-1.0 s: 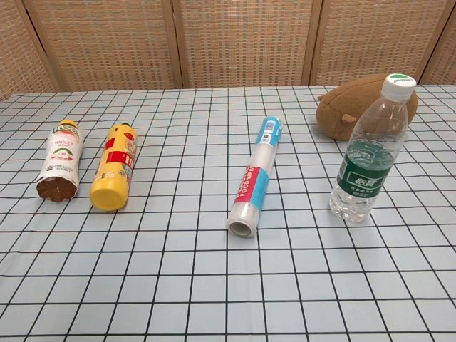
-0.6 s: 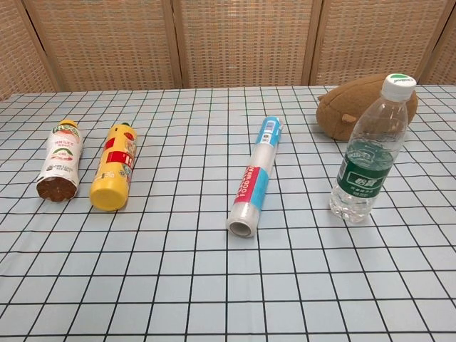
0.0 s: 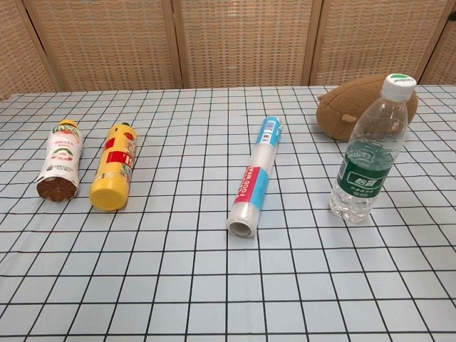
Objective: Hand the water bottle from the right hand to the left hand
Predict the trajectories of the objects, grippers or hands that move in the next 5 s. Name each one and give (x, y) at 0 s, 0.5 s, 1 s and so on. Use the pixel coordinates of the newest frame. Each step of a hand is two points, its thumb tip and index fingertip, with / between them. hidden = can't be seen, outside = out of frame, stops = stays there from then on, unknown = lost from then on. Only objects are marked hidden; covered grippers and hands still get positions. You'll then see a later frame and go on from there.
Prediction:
clear water bottle with green label: (371, 152) (371, 152) (371, 152) (372, 149) (342, 106) (277, 74) (222, 69) (205, 67) (215, 72) (219, 74) (217, 75)
left robot hand: outside outside outside outside outside (26, 127)/(64, 50) (147, 128)/(170, 53) (214, 121)/(216, 67) (239, 110)/(237, 77) (247, 106)/(243, 80) (246, 106)/(242, 80)
right robot hand: outside (412, 137)/(348, 72) (390, 148)/(344, 108) (383, 139)/(355, 115) (354, 93)/(328, 71) (283, 55)/(261, 32) (218, 51)/(201, 27) (199, 46)/(185, 21) (210, 40)/(195, 17) (222, 42)/(206, 3) (233, 31)/(217, 0)

